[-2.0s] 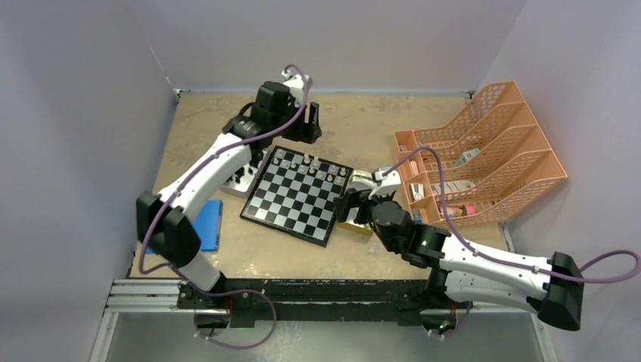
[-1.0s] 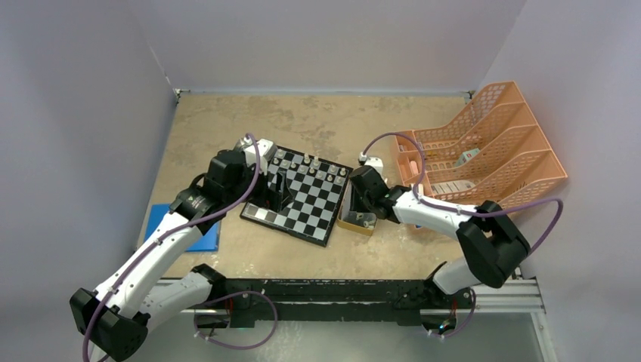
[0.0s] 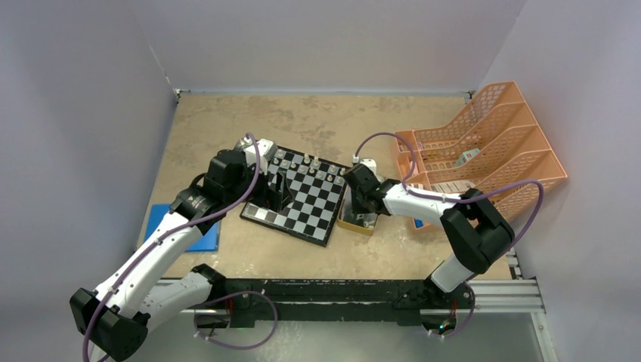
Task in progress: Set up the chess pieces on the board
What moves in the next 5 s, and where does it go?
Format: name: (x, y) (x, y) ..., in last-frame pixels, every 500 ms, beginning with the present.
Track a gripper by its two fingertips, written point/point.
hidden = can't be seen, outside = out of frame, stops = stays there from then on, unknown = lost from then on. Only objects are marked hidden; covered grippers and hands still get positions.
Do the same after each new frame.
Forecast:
white chess piece: (359, 215) (359, 215) (359, 215) (359, 215) hidden (353, 178) (340, 173) (324, 183) (319, 184) stops
robot's left gripper: (270, 186)/(294, 197) (270, 186)/(293, 197) (270, 186)/(293, 197) (270, 186)/(293, 197) (271, 186)/(292, 196) (279, 188)/(298, 197) (301, 171)/(312, 173) (310, 166)/(317, 170) (316, 174)/(320, 176) (320, 180)/(322, 182) (320, 184)/(321, 184)
robot's right gripper: (356, 207)/(361, 206) (354, 202)/(362, 201) (354, 208)/(363, 207) (356, 213)/(361, 212) (358, 206)/(360, 206) (361, 190)/(363, 190) (339, 178)/(340, 177) (323, 186)/(324, 185) (318, 187)/(319, 186) stops

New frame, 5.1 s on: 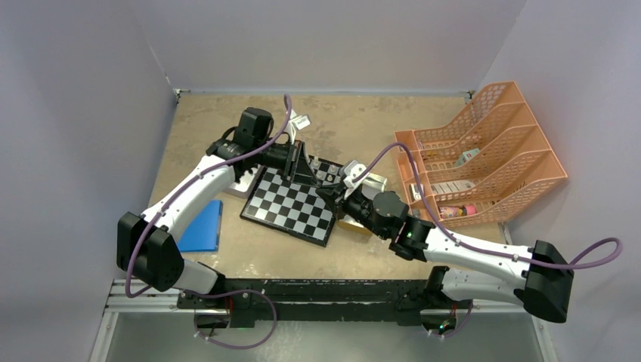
white chess piece: (319, 185) (317, 182) (306, 156) hidden hidden (297, 158) stops
robot's left gripper: (320, 184)/(321, 184) (315, 173)/(316, 174) (301, 136)/(303, 136) (290, 137)/(292, 137) (295, 145)/(297, 146) (297, 150)/(298, 150) (297, 152)/(299, 152) (296, 154)/(300, 154) (298, 149)/(306, 149) (293, 127)/(311, 127) (273, 151)/(294, 154)
robot's right gripper: (317, 188)/(318, 187) (311, 198)/(334, 178) (326, 200)/(350, 183) (331, 201)/(355, 184) (331, 203)/(355, 186) (332, 204)/(355, 187) (332, 203)/(355, 187) (331, 204)/(355, 188) (331, 203)/(355, 189) (337, 199)/(362, 195) (354, 201)/(366, 202)

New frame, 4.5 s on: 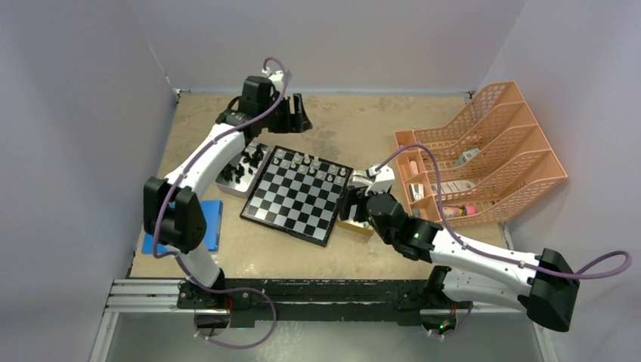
robot's left gripper: (293, 126)/(311, 126) (272, 154)/(293, 157) (268, 182)/(289, 188) (269, 182)/(290, 189) (268, 183)/(289, 190) (266, 181)/(286, 188) (250, 173)/(273, 180) (239, 170)/(263, 176) stops
robot's right gripper: (338, 198)/(362, 194) (354, 202)/(366, 203) (345, 214)/(361, 216) (353, 206)/(354, 206) (352, 192)/(360, 192) (349, 170)/(359, 167) (347, 180)/(350, 169) (348, 194)/(345, 181) (346, 204)/(341, 192) (345, 206)/(341, 197) (342, 205)/(340, 200)

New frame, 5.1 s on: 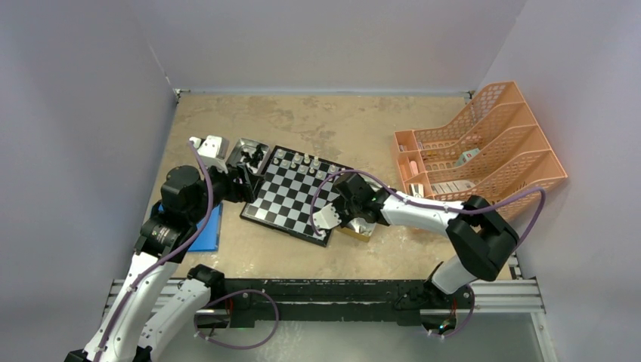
gold metal tin: (363, 209) (365, 214) (367, 219) (367, 223) (363, 220) (358, 209) (362, 200) (367, 188) (371, 180) (376, 184) (380, 188)
white chess piece: (365, 230) (362, 235) (358, 240) (351, 243) (340, 235) (337, 220) (343, 210) (359, 206) (375, 207) hidden hidden
robot's right gripper: (342, 205)/(339, 200) (344, 205)/(343, 203) (348, 207)/(347, 205) (349, 207)/(349, 206) (348, 202)/(348, 202) (352, 189)/(352, 189) (366, 178)/(366, 178) (373, 169)/(373, 169) (382, 163)/(382, 163) (385, 176)/(385, 176) (398, 183)/(398, 183)

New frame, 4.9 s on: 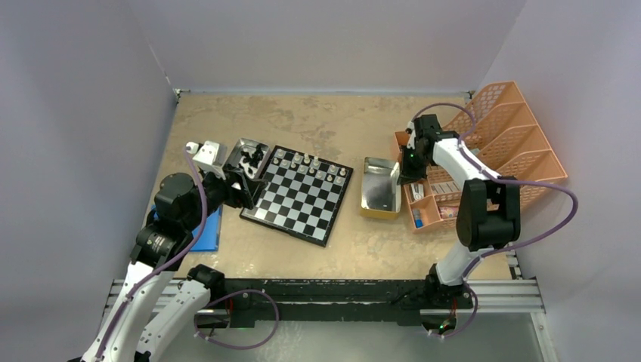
gold metal tin: (381, 188) (375, 190) (370, 192) (365, 194) (365, 196) stops
white chess piece: hidden hidden hidden (366, 209) (364, 195) (362, 182) (362, 177) (362, 177) (362, 177) hidden hidden
robot's right gripper: (399, 183)/(399, 183) (398, 186)/(398, 186) (391, 188)/(391, 188) (385, 194)/(385, 194) (385, 194)/(386, 194) (385, 194)/(386, 194) (382, 196)/(384, 197) (386, 181)/(390, 182) (371, 162)/(374, 163) (358, 172)/(362, 174) (357, 174)/(361, 176)

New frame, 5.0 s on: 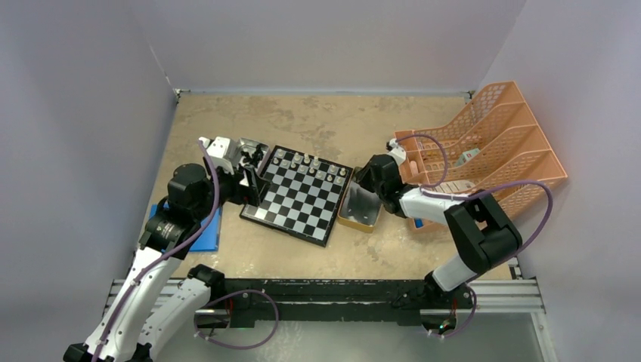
white chess piece: hidden hidden hidden hidden (359, 175) (342, 180) (318, 195) (302, 207) (298, 208) (301, 206) (305, 205)
robot's left gripper: (245, 174)/(271, 182) (245, 174)/(271, 181) (245, 174)/(271, 181) (246, 174)/(271, 181) (246, 174)/(271, 181) (279, 184)/(291, 207) (300, 192)/(298, 221) (306, 196)/(302, 218) (304, 198)/(301, 215) (303, 205)/(302, 211) (306, 196)/(307, 202)
robot's right gripper: (357, 173)/(361, 176) (356, 175)/(360, 177) (355, 176)/(359, 178) (357, 177)/(358, 178) (363, 168)/(363, 168) (347, 177)/(348, 177) (322, 199)/(323, 199) (302, 209)/(302, 208) (302, 208)/(302, 207) (305, 210)/(305, 209) (315, 197)/(320, 191)

